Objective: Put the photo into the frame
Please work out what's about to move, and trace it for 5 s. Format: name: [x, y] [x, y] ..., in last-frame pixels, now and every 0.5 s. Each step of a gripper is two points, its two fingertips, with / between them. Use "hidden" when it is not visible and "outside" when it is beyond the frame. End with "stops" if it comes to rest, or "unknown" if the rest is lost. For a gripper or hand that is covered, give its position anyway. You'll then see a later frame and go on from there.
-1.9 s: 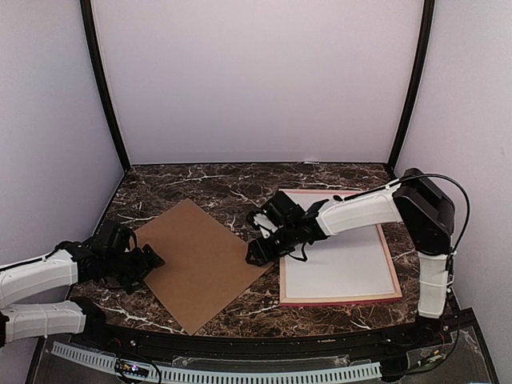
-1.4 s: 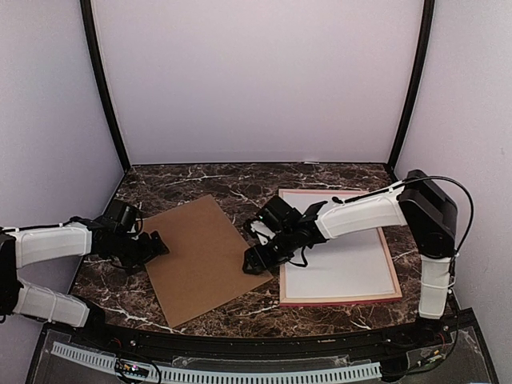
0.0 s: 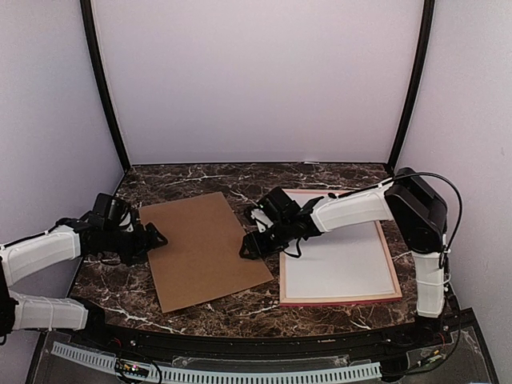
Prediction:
brown backing board: [202, 250] [198, 234] [191, 231] [186, 229] [174, 226] [169, 226] [181, 226] [195, 223] [205, 221] [214, 220] [231, 224]
robot's left gripper: [149, 255]/[168, 241] [154, 219]/[169, 204] [161, 218]/[173, 203] [161, 213]/[164, 211] [151, 201]/[152, 200] [148, 201]/[152, 199] [158, 199]/[166, 191] [186, 199]/[197, 191] [199, 195]/[212, 185] [209, 189]/[222, 177] [217, 192]/[231, 181]
robot's right gripper: [240, 257]/[256, 253] [240, 257]/[256, 254] [229, 268]/[242, 265] [228, 269]/[241, 266] [236, 265]/[251, 262] [237, 263]/[252, 260] [226, 268]/[241, 266] [222, 267]/[235, 267] [235, 205]/[250, 208] [224, 157]/[240, 165] [226, 171]/[242, 178]

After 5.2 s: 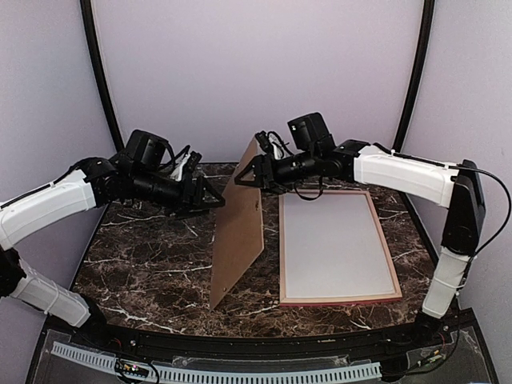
brown backing board: [238, 226] [236, 248] [232, 255] [232, 254] [237, 254] [259, 243] [301, 205] [336, 180] [354, 171] [359, 172] [359, 175]
robot's left gripper: [209, 211]/[224, 203] [172, 258]/[189, 250] [170, 262]/[188, 255] [175, 260]/[192, 253] [180, 259]/[197, 252] [176, 241]/[193, 235] [199, 233]/[218, 230] [251, 238]/[274, 240] [268, 248]/[288, 252] [275, 253]/[288, 255] [275, 251]/[282, 251]
robot's right gripper: [236, 182]/[250, 188] [251, 215]/[263, 219] [255, 227]/[263, 230] [261, 229]/[266, 231] [265, 229]/[267, 230] [289, 217]/[291, 218] [347, 172]/[348, 173] [384, 157]/[384, 158] [398, 153]/[398, 154] [402, 157]/[402, 158] [402, 158]/[402, 159]

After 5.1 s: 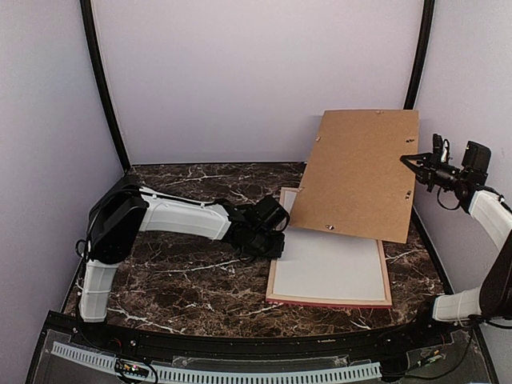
brown backing board: [359, 175] [355, 176] [322, 200] [297, 225] [279, 235] [271, 238] [269, 241] [267, 243] stops
wooden picture frame with white sheet: [328, 249] [288, 250] [265, 252] stops
robot's left gripper: [271, 250]/[278, 251] [231, 250]/[237, 250] [204, 263]/[212, 262] [193, 249]/[210, 244] [178, 241]/[201, 236] [183, 245]/[206, 242] [185, 247]/[209, 244] [187, 248]/[210, 245] stops
robot's right gripper: [402, 159]/[402, 159] [398, 160]/[398, 160] [365, 174]/[365, 175] [329, 206]/[329, 207] [314, 211]/[314, 211] [310, 212]/[310, 213] [307, 218]/[308, 219] [305, 219]/[305, 220] stops

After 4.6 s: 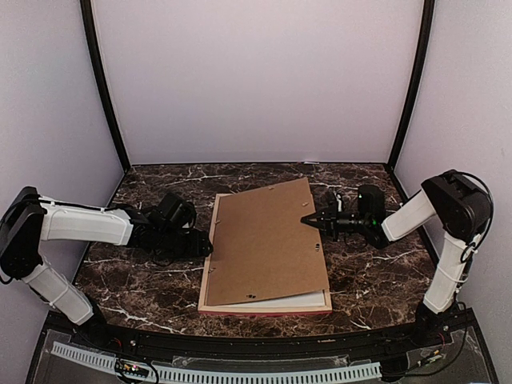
robot's left gripper: [189, 252]/[212, 249] [189, 252]/[212, 249] [191, 253]/[213, 250] [194, 255]/[217, 251] [200, 257]/[221, 253] [201, 259]/[222, 256] [207, 257]/[228, 256] stops
robot's right gripper: [302, 221]/[302, 222] [302, 222]/[302, 223] [302, 224]/[302, 224] [300, 227]/[302, 231] [297, 230]/[303, 238] [294, 232]/[304, 241] [291, 232]/[305, 240] [292, 232]/[308, 239] [295, 232]/[312, 238] [301, 227]/[319, 232] [306, 220]/[324, 223]

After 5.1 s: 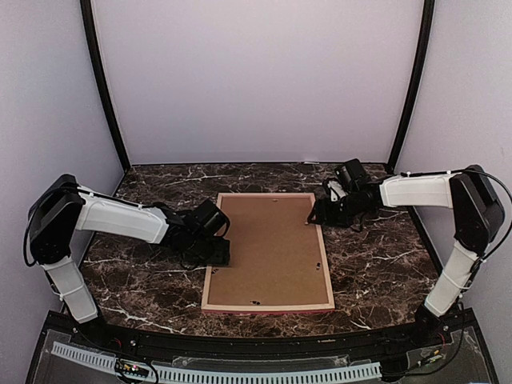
robot's left gripper: [207, 257]/[229, 257] [201, 237]/[224, 235] [191, 229]/[214, 227] [192, 229]/[214, 227] [196, 221]/[217, 221] [199, 221]/[220, 222] [201, 227]/[221, 226] [198, 230]/[217, 229] [203, 245]/[223, 246] [203, 267]/[224, 272] [205, 272]/[222, 276]
robot's right gripper: [309, 220]/[326, 223] [313, 230]/[323, 231] [316, 236]/[325, 237] [318, 238]/[323, 238] stops

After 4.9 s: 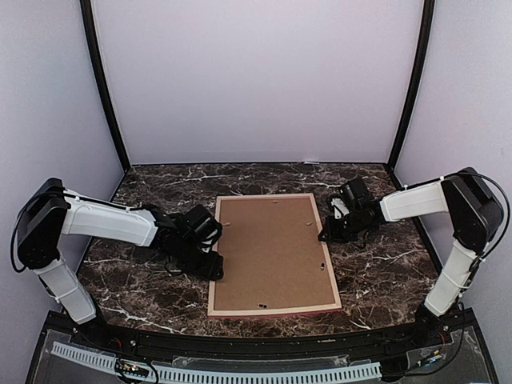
brown backing board: [271, 252] [271, 252] [271, 252] [272, 253] [275, 261] [278, 268] stops
wooden picture frame with white sheet: [271, 253] [271, 253] [271, 253] [272, 254] [275, 262] [278, 269] stops
robot's left gripper: [204, 272]/[222, 276] [209, 273]/[220, 275] [210, 273]/[219, 275] [210, 258]/[230, 264] [200, 229]/[222, 232] [206, 223]/[227, 227] [211, 236]/[232, 241] [217, 234]/[233, 237] [219, 234]/[229, 235] stops
robot's right gripper: [320, 238]/[324, 239] [320, 238]/[324, 239] [320, 238]/[324, 239] [320, 238]/[324, 239] [323, 242]/[327, 242] [328, 252]/[333, 252] stops

